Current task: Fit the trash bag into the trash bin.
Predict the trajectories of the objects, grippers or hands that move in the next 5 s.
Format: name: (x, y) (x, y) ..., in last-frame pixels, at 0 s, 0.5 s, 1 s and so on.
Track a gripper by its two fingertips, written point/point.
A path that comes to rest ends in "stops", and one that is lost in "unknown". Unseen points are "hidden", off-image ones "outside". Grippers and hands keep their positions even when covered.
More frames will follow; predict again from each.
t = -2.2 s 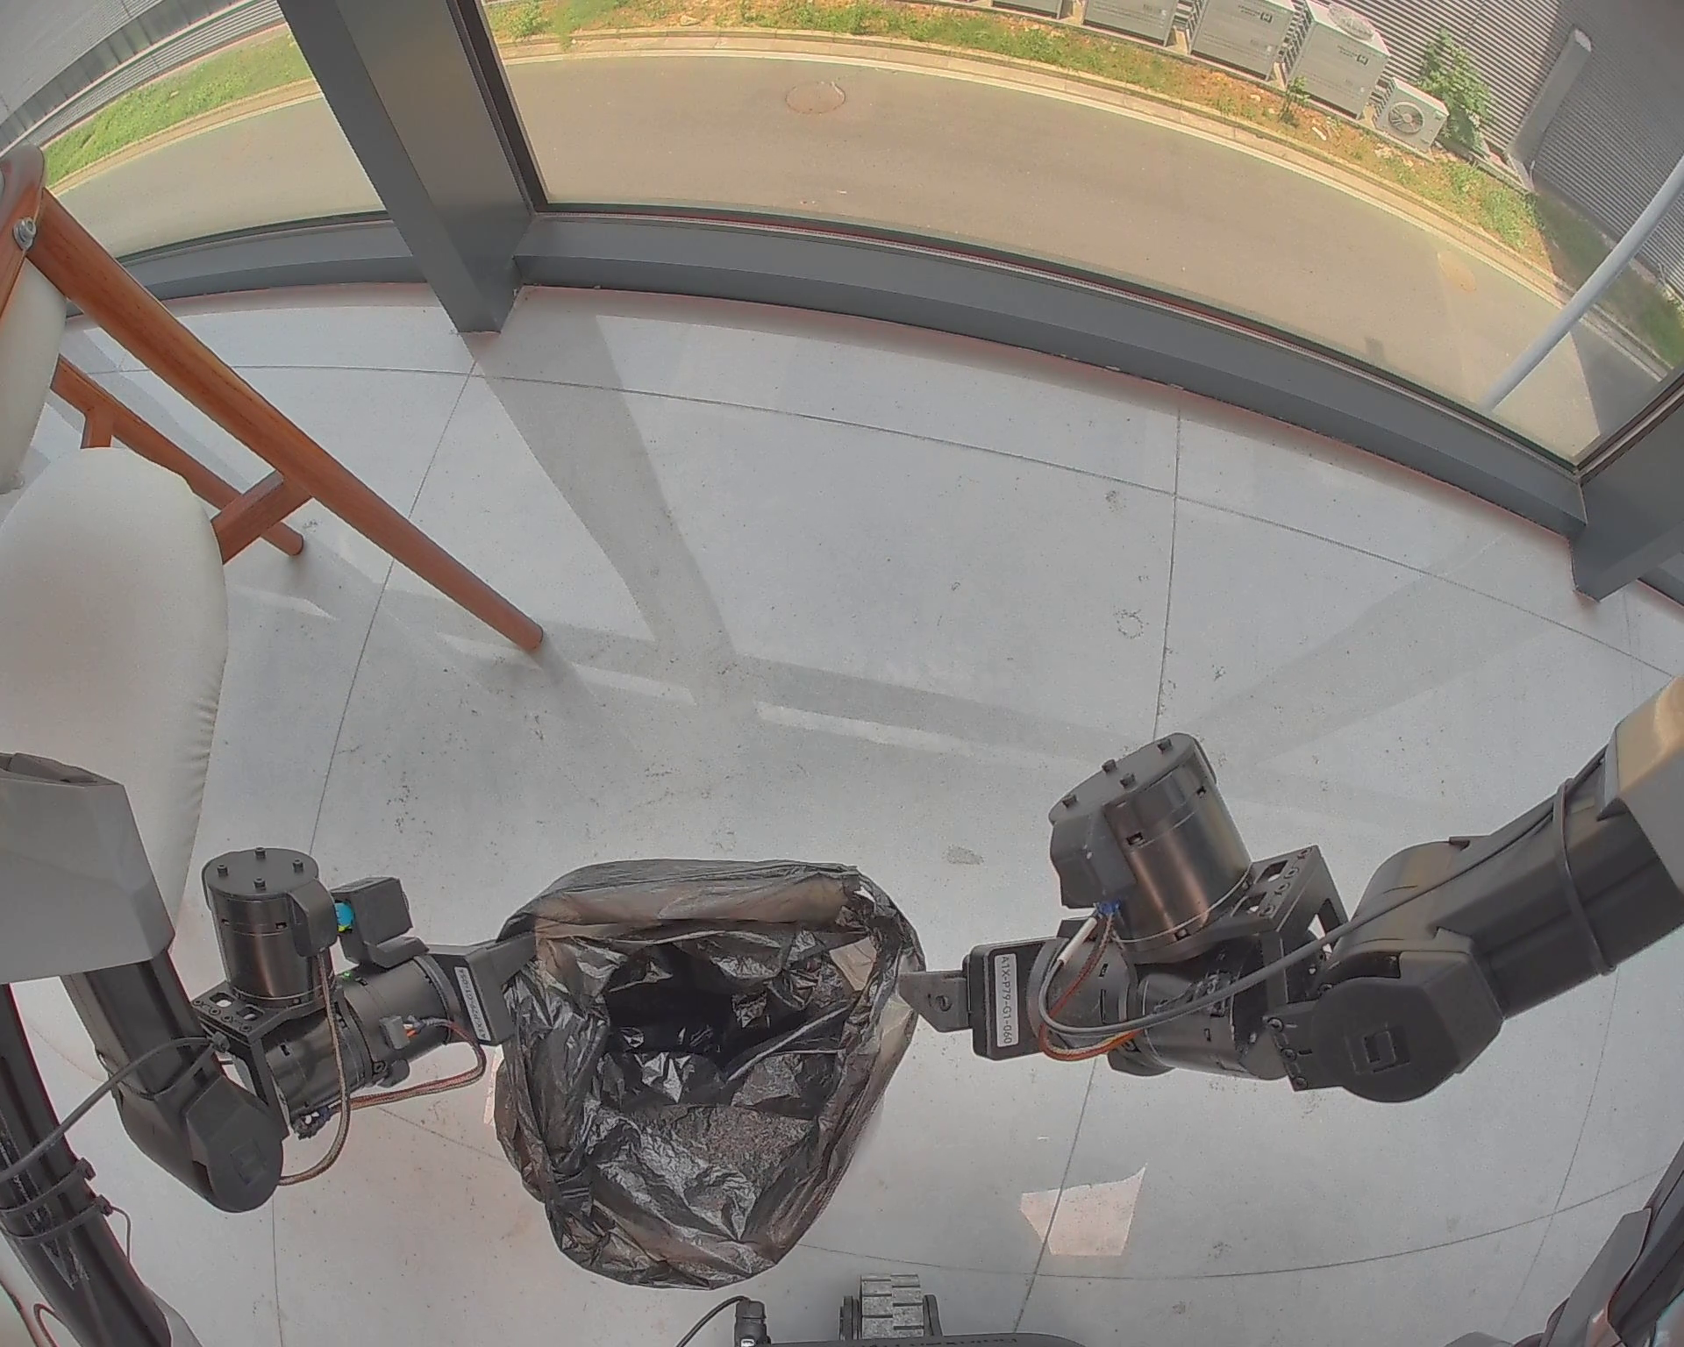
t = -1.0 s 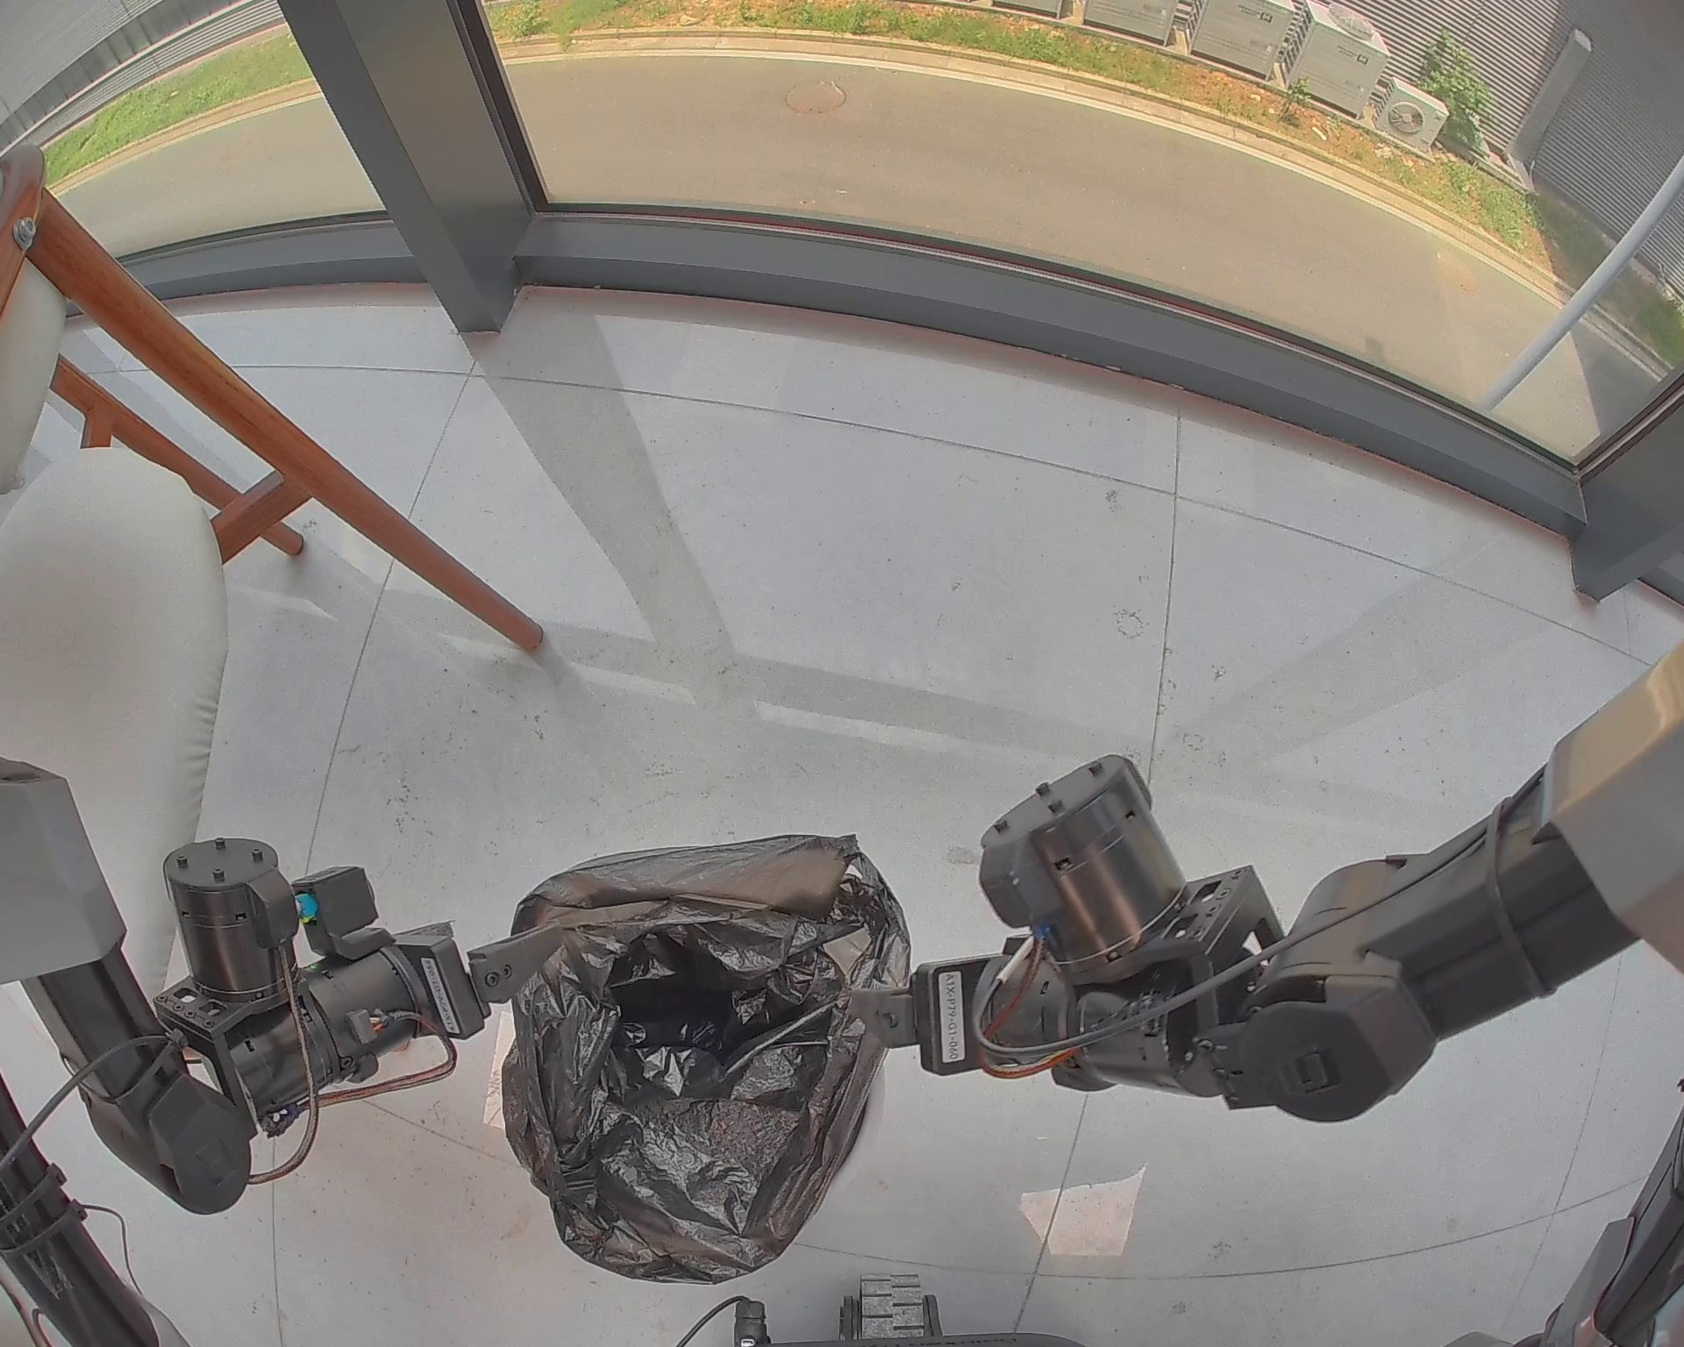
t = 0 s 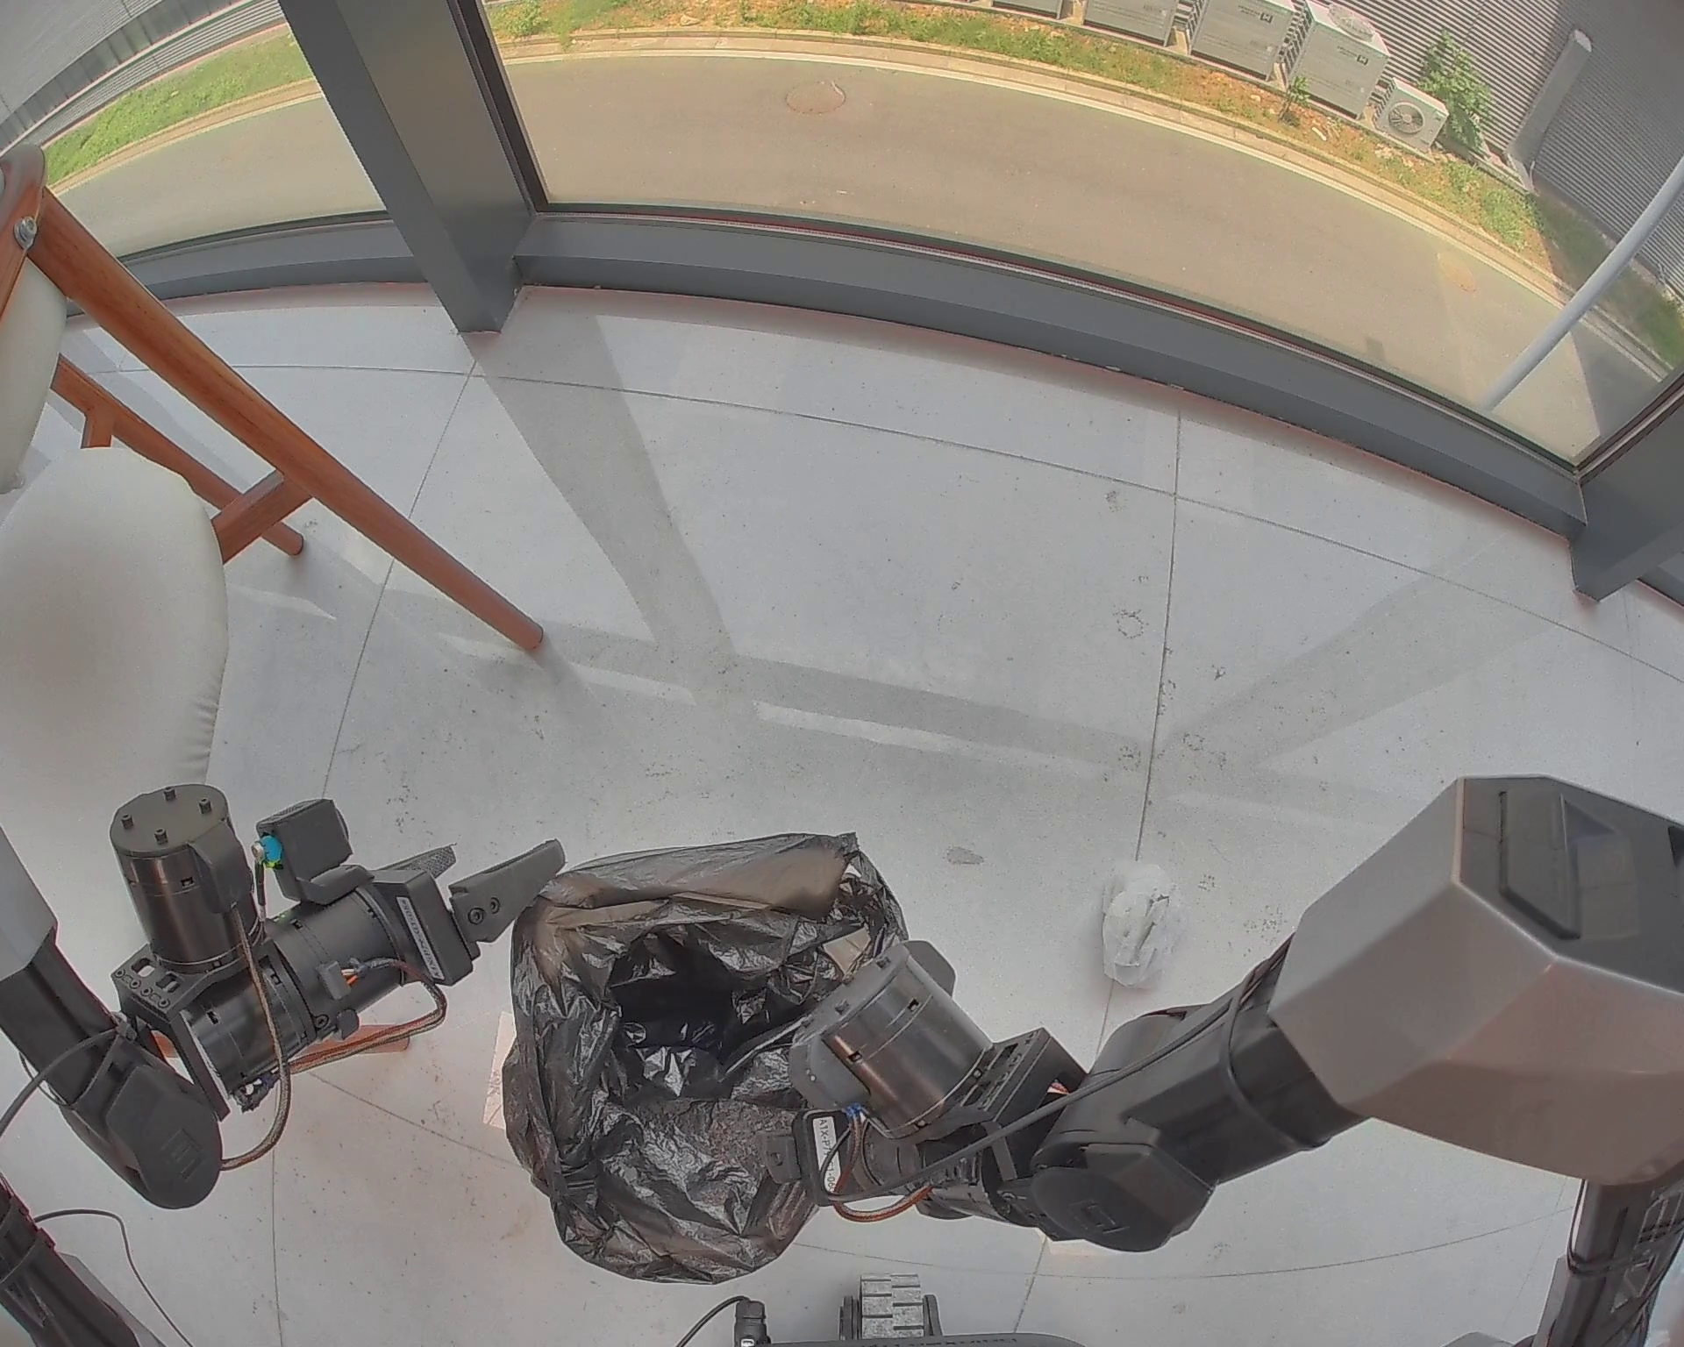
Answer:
black trash bag: (700, 1047) (700, 1047) (706, 1052) (711, 1056) (716, 1060) (716, 1060) (721, 1066) stops
robot's left gripper: (453, 860)/(555, 855) (452, 856)/(554, 851) (450, 839)/(554, 831) (451, 840)/(554, 832) (451, 843)/(554, 835) (451, 842)/(554, 836) (450, 842)/(554, 835) (451, 845)/(554, 838) (451, 859)/(555, 854) (514, 968)/(622, 967) (552, 1000)/(658, 985)
robot's right gripper: (771, 1143)/(921, 1119) (747, 1148)/(897, 1124) (822, 1143)/(827, 1142) (883, 1178)/(888, 1177) (897, 1174)/(903, 1173) (816, 1190)/(963, 1162) (817, 1172)/(908, 1157) (900, 1176)/(906, 1175) (844, 1169)/(964, 1148) (861, 1062)/(1018, 1054) (873, 1030)/(1029, 1027)

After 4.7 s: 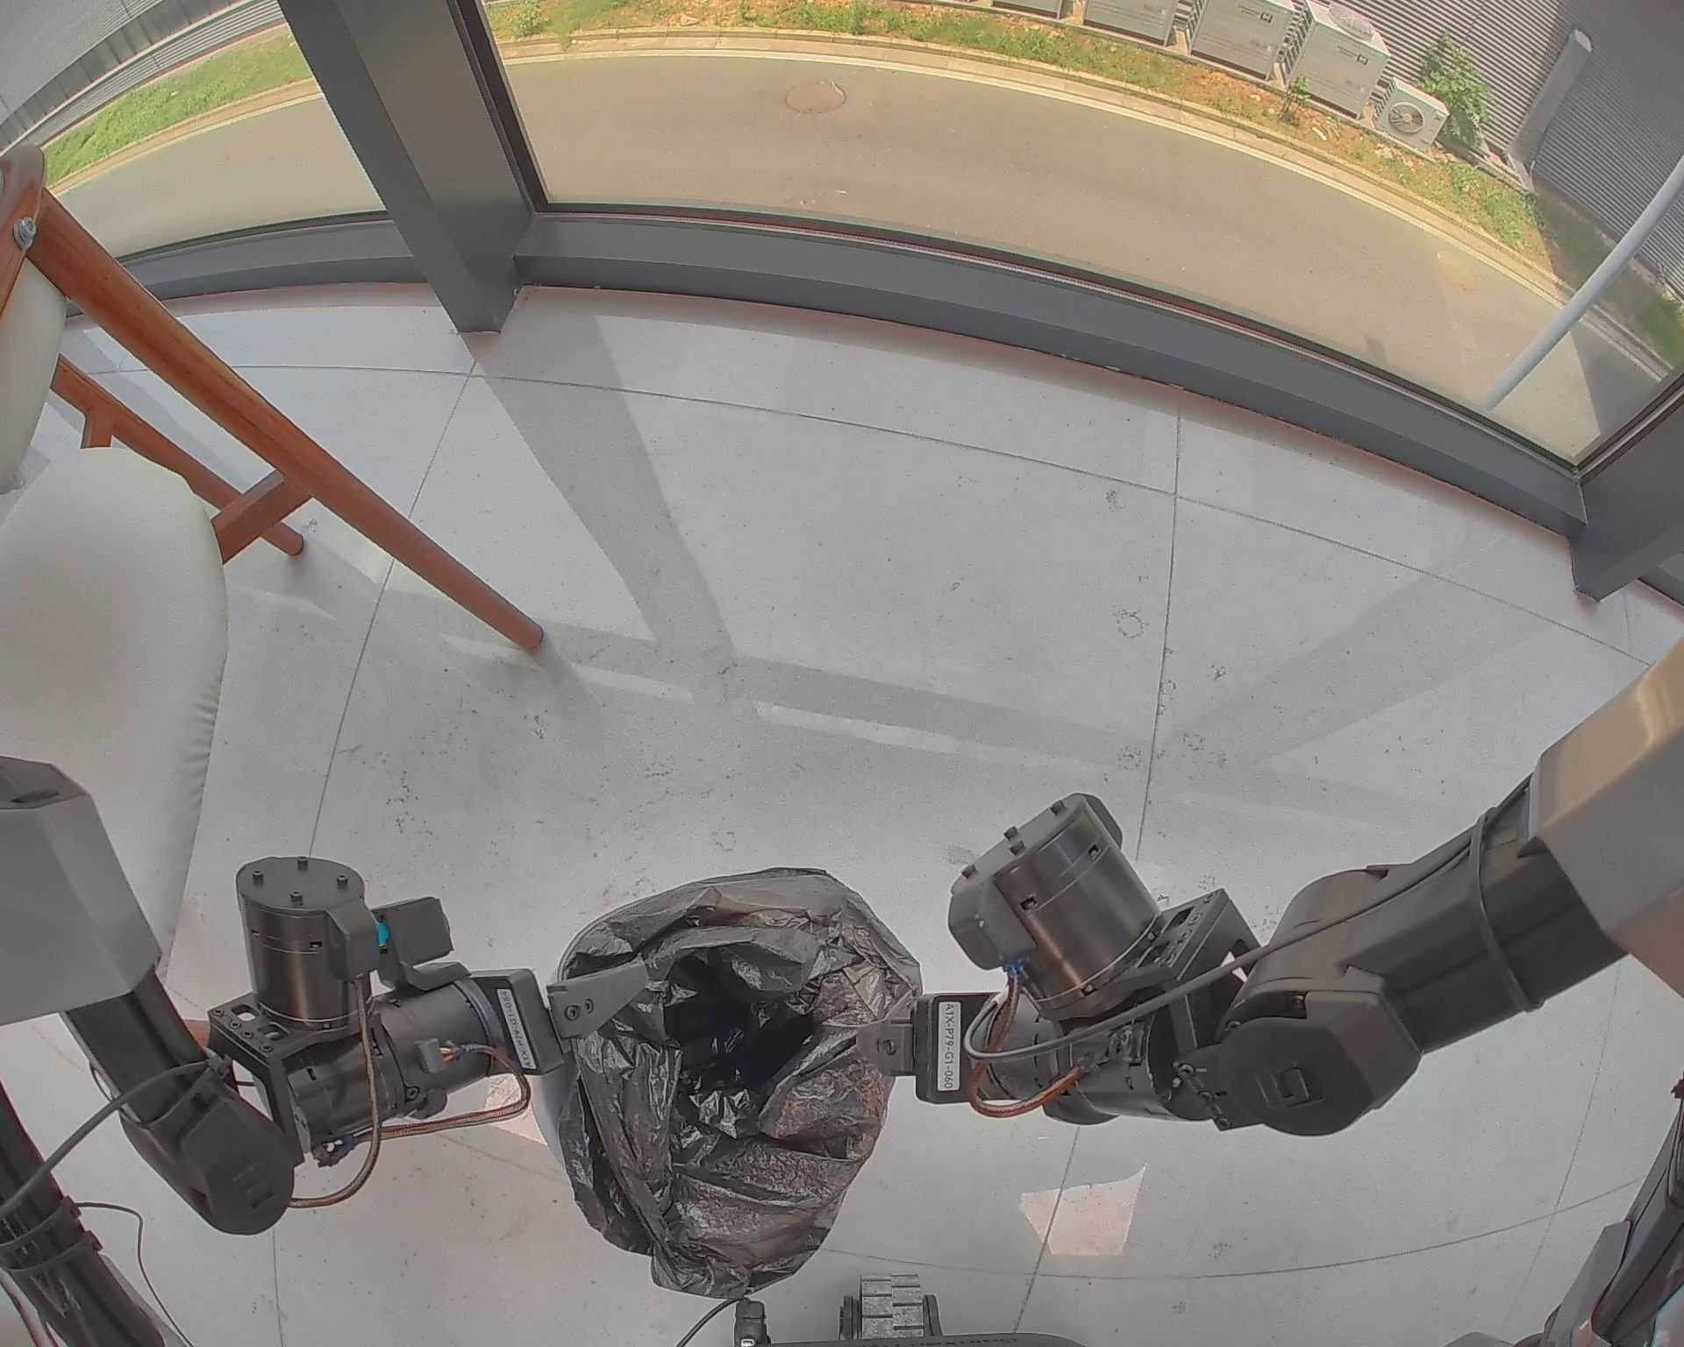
black trash bag: (734, 1068) (733, 1059) (732, 1049) (726, 1048) (714, 1051) (697, 1048) (704, 1049) stops
robot's left gripper: (529, 986)/(639, 978) (560, 1023)/(664, 1006) (590, 1050)/(697, 1034) (636, 1042)/(643, 1041) (593, 1056)/(598, 1055) (512, 1026)/(517, 1025) (455, 1039)/(560, 1019) (462, 1055)/(566, 1036) (517, 1075)/(620, 1047) (548, 1110)/(653, 1080) (535, 1144)/(649, 1107)

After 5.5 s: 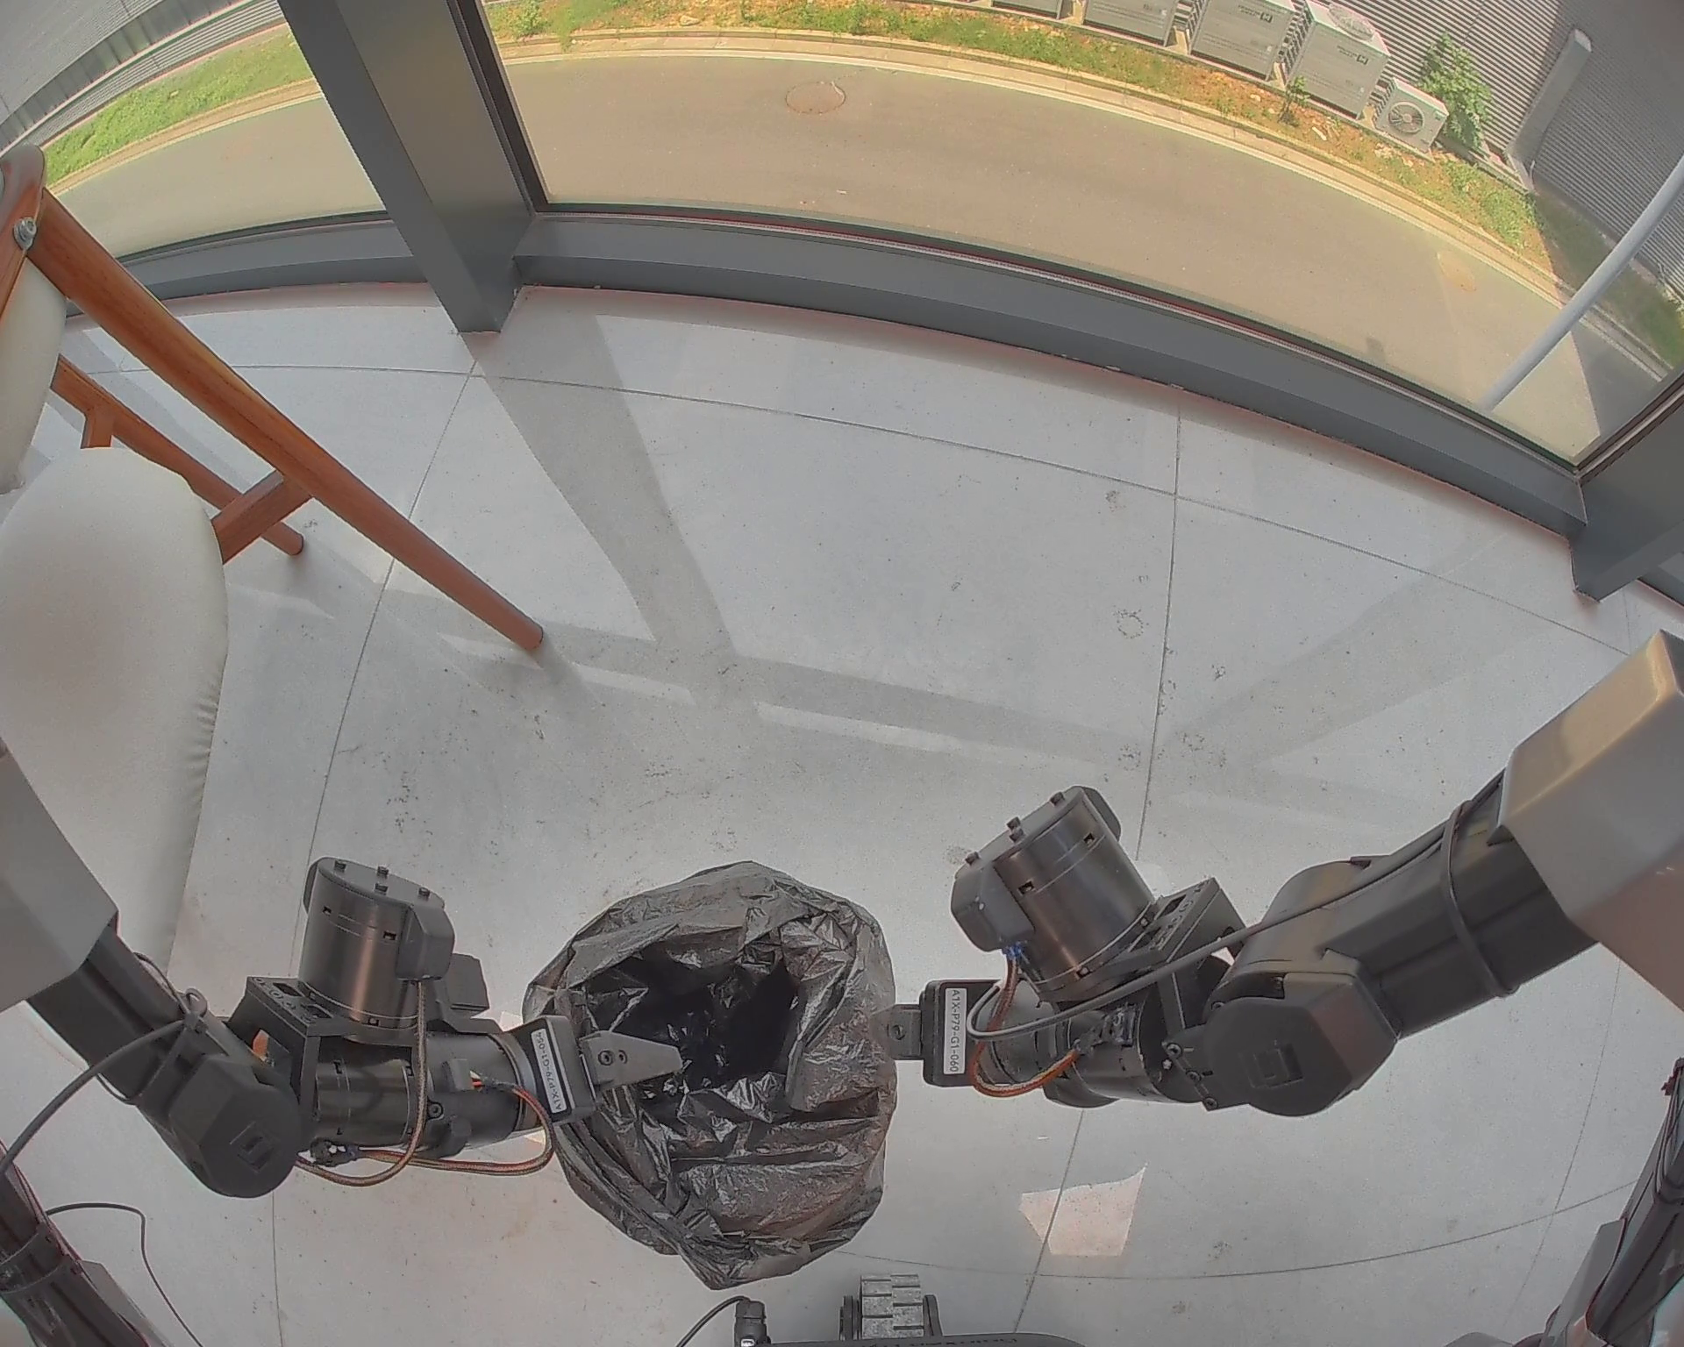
robot's left gripper: (561, 1105)/(673, 1066) (574, 1129)/(686, 1090) (577, 1146)/(692, 1108) (565, 1176)/(686, 1146) (581, 1178)/(699, 1147) (574, 1180)/(693, 1149) (582, 1148)/(701, 1113) (577, 1175)/(696, 1144) (565, 1191)/(683, 1161) (556, 1183)/(677, 1151) (586, 1118)/(702, 1080)

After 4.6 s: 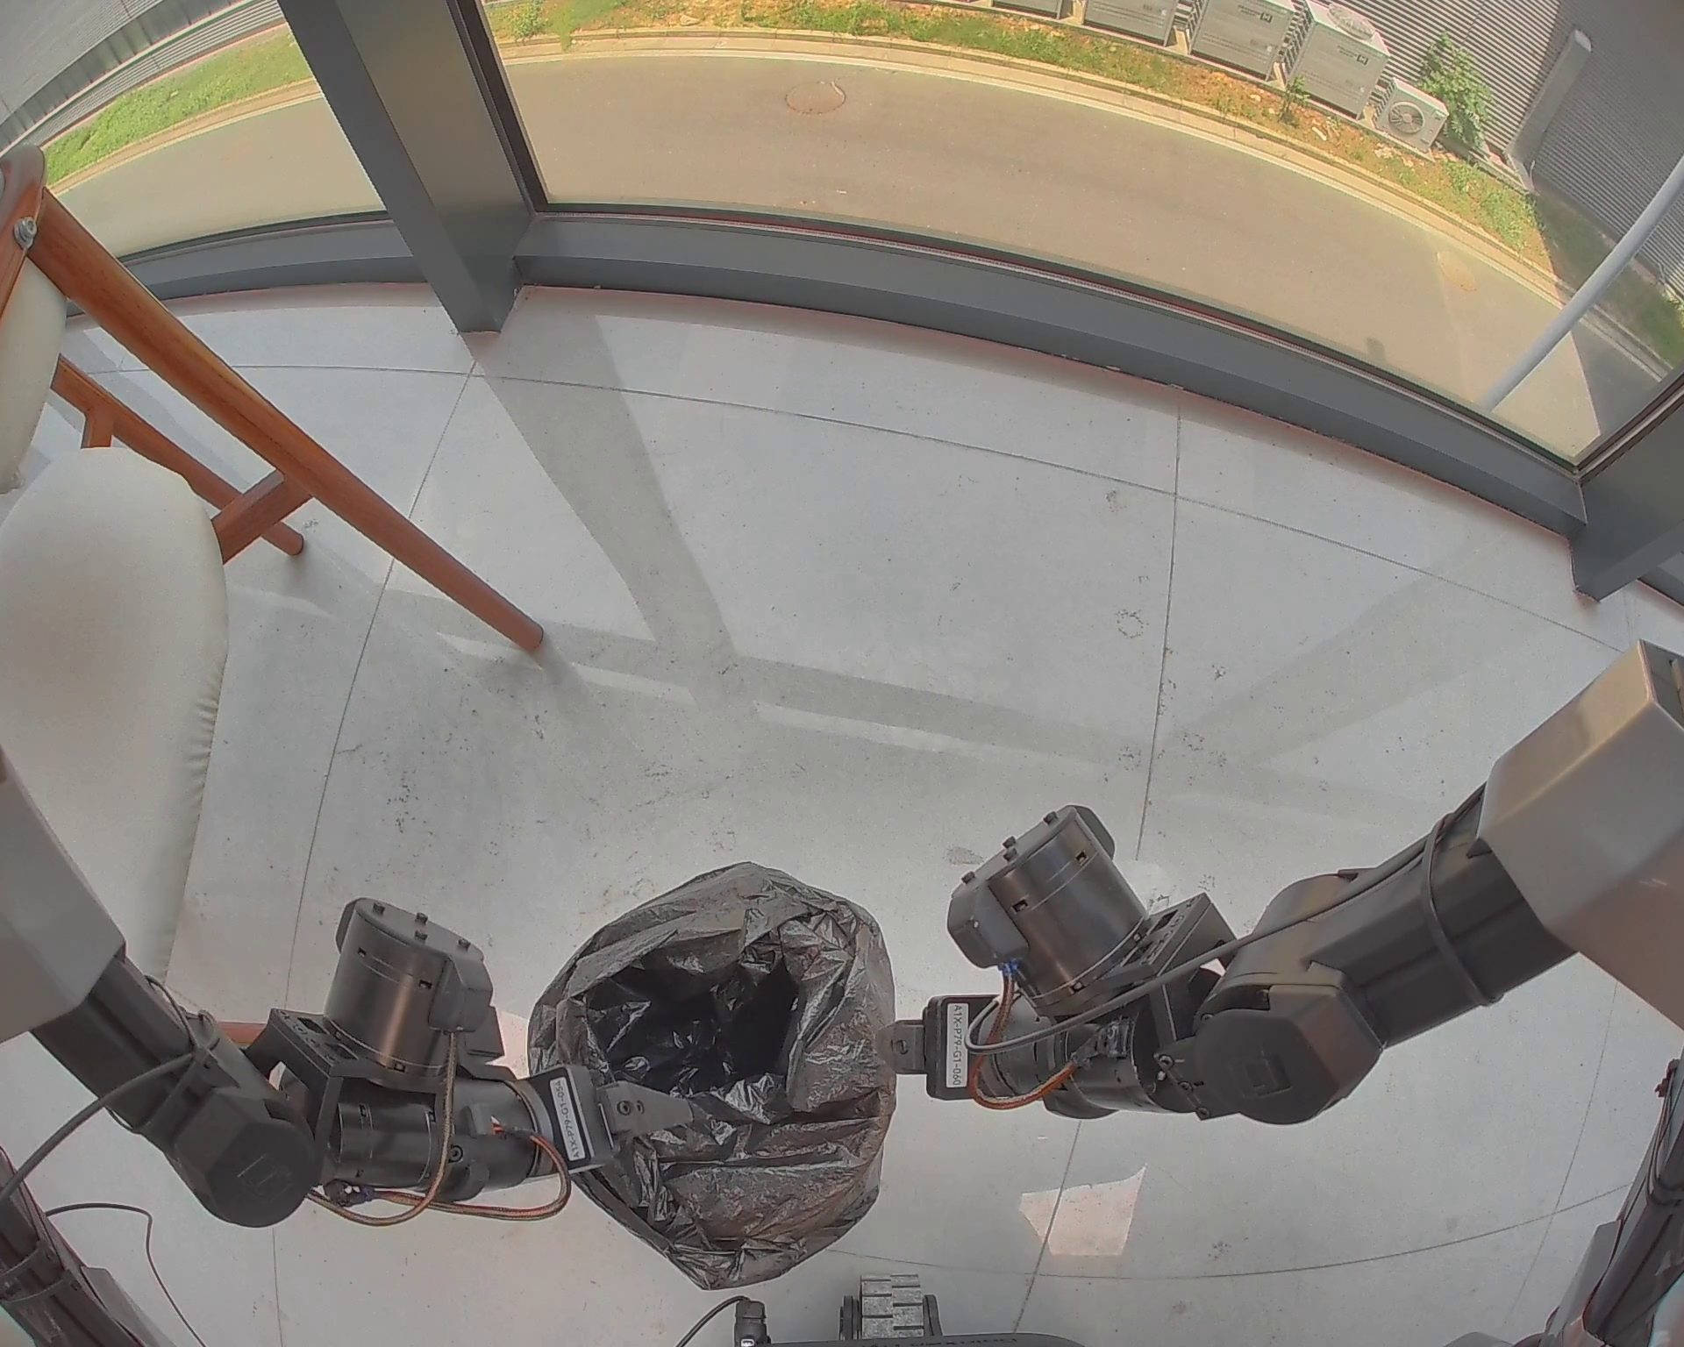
black trash bag: (718, 1068) (718, 1068) (718, 1066) (718, 1065) (718, 1065) (718, 1065) (699, 1063) (601, 1058) (484, 1052) stops
crumpled white plastic: (1139, 923) (1139, 923) (1139, 923) (1139, 923) (1139, 923) (1139, 923) (1129, 923) (1048, 930) (950, 939) hidden hidden
robot's left gripper: (560, 1157)/(681, 1122) (581, 1134)/(696, 1098) (571, 1168)/(687, 1136) (559, 1172)/(673, 1144) (552, 1086)/(671, 1052) (562, 809)/(674, 758) (541, 760)/(628, 706) (523, 743)/(614, 705) (492, 713)/(586, 657) (472, 692)/(565, 627) (474, 702)/(568, 640)
robot's right gripper: (888, 1045)/(1040, 1041) (890, 1046)/(1042, 1041) (891, 1048)/(1042, 1043) (891, 1047)/(1043, 1042) (915, 1020)/(1067, 1019) (1061, 973)/(1202, 976) (1064, 966)/(1204, 969) (1035, 968)/(1173, 967) (1005, 991)/(1136, 984) (924, 979)/(1049, 978) (881, 1009)/(1002, 1008)

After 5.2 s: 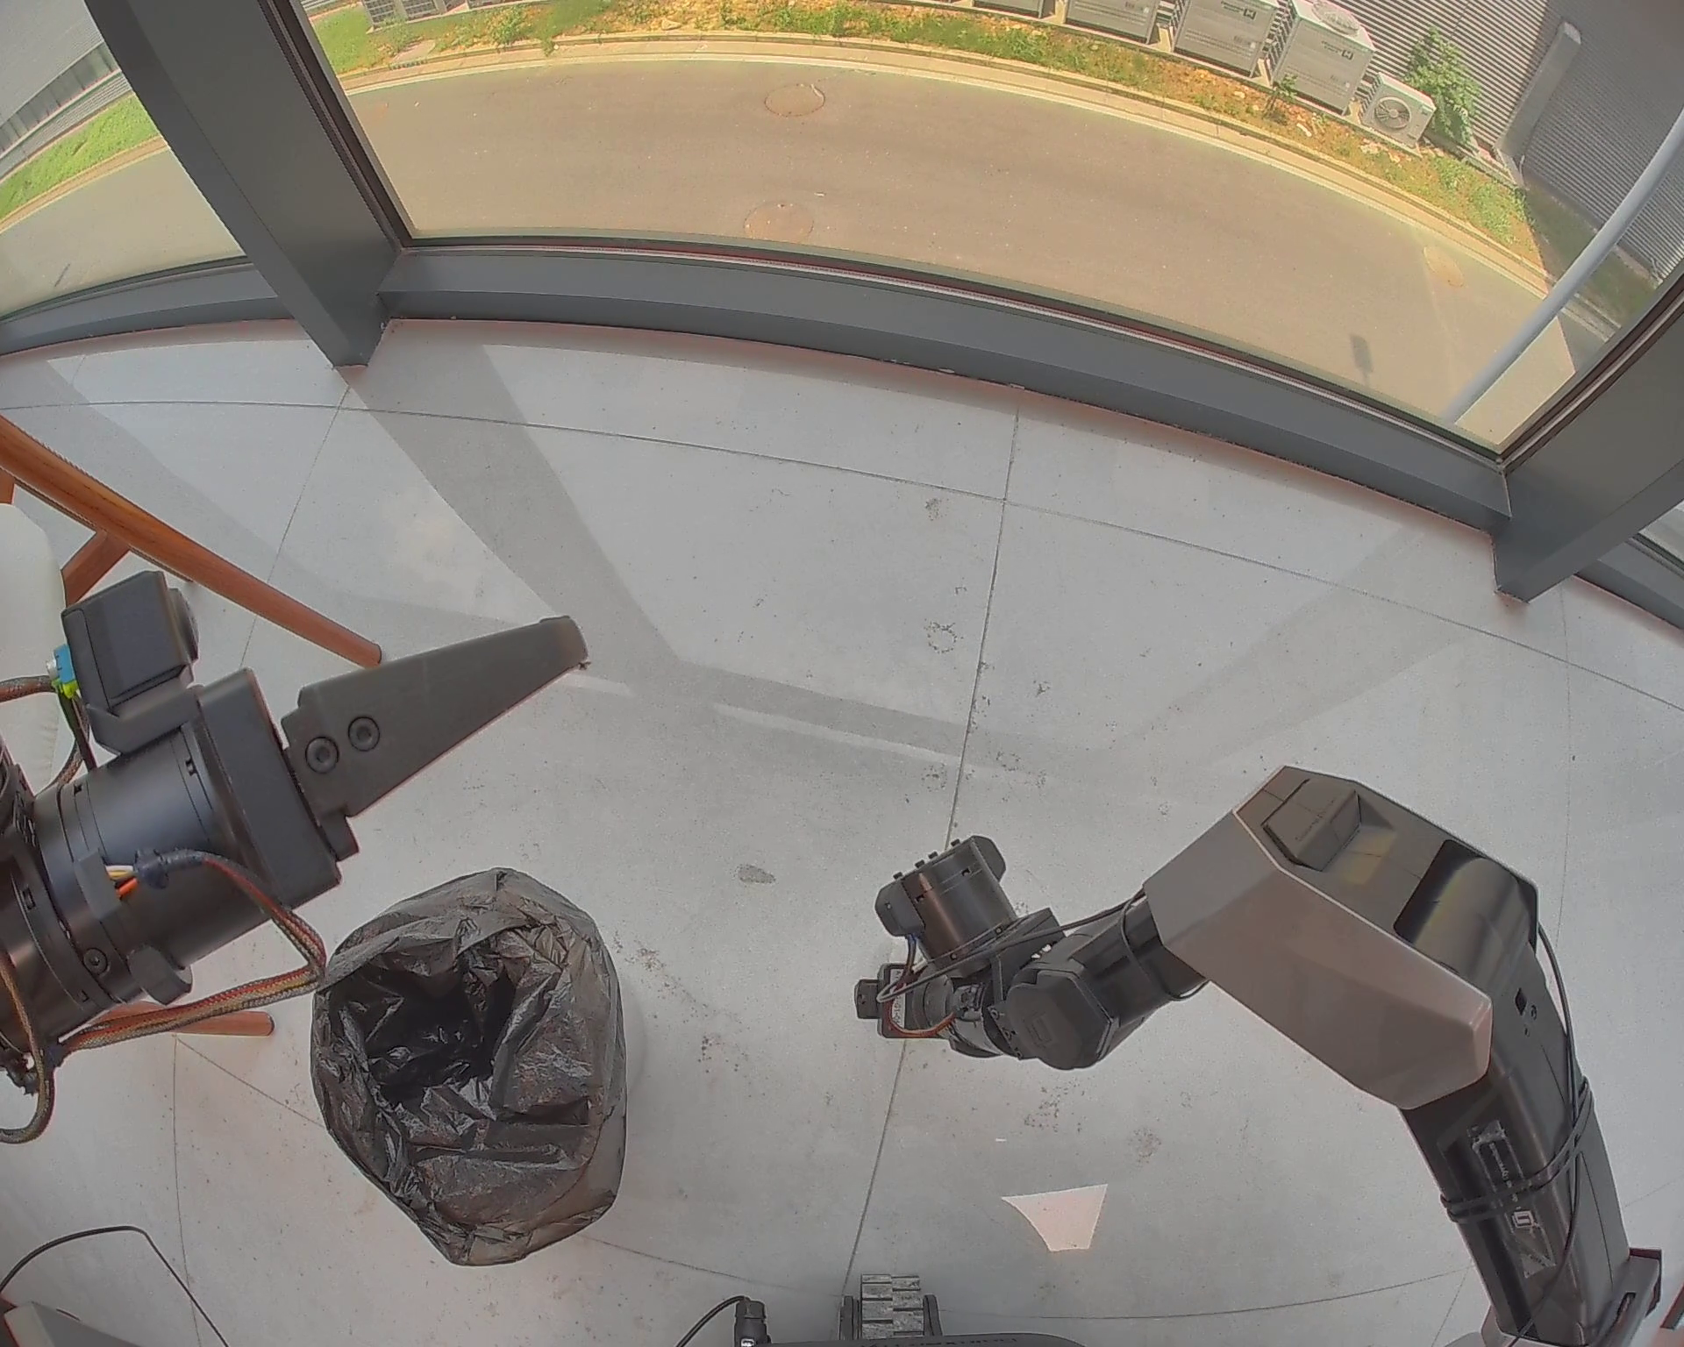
black trash bag: (474, 1063) (474, 1063) (474, 1063) (477, 1064) (487, 1066) (496, 1067) (566, 1075) (675, 1087) (699, 1100) stops
crumpled white plastic: hidden hidden hidden (918, 975) (879, 1033) (839, 1090) (756, 1144) (644, 1197) hidden hidden (729, 1086)
robot's left gripper: (477, 707)/(572, 646) (479, 711)/(575, 651) (481, 719)/(579, 663) (483, 725)/(582, 671) (481, 717)/(579, 662) (465, 717)/(562, 681) (412, 657)/(436, 589) (411, 678)/(295, 586) (387, 666)/(234, 555) (365, 632)/(245, 539) (182, 546)/(197, 516)
robot's right gripper: (866, 998)/(985, 999) (844, 974)/(961, 978) (863, 950)/(977, 959) (922, 961)/(930, 961) (923, 943)/(932, 945) (882, 1028)/(893, 1032) (782, 1177)/(796, 1179) (633, 1212)/(648, 1214) (607, 1139)/(747, 1173) (715, 1055)/(908, 1108) (1316, 825)/(1410, 876)

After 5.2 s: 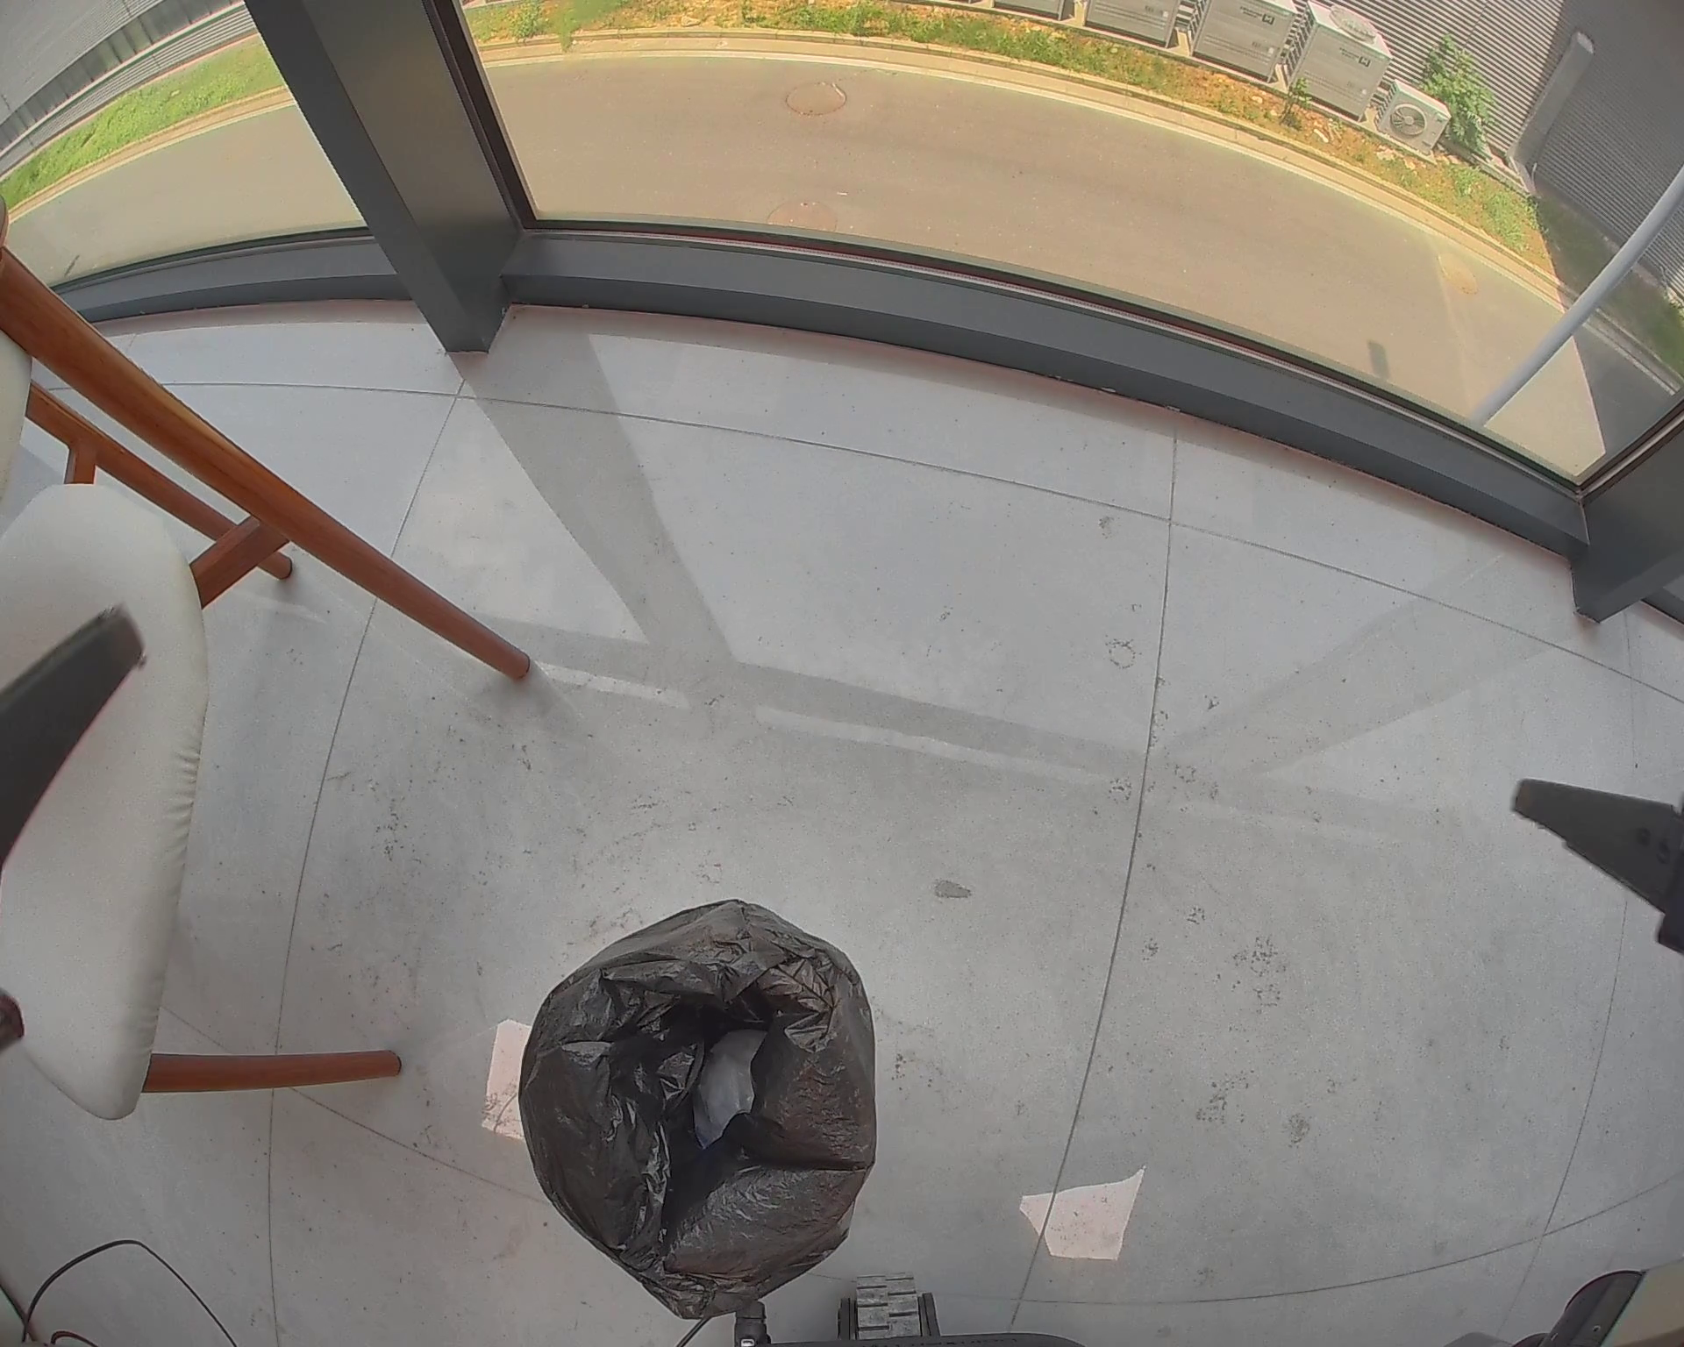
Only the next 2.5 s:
robot's left gripper: (108, 642)/(130, 648) outside/(48, 1060) (74, 1097)/(168, 1170) (142, 1155)/(257, 1231) (119, 1142)/(243, 1215) (105, 1136)/(233, 1212)
robot's right gripper: (1520, 802)/(1571, 841) outside (1592, 1102)/(1668, 1046) (1562, 1140)/(1646, 1079) (1564, 1149)/(1644, 1069) (1590, 1119)/(1674, 1067)

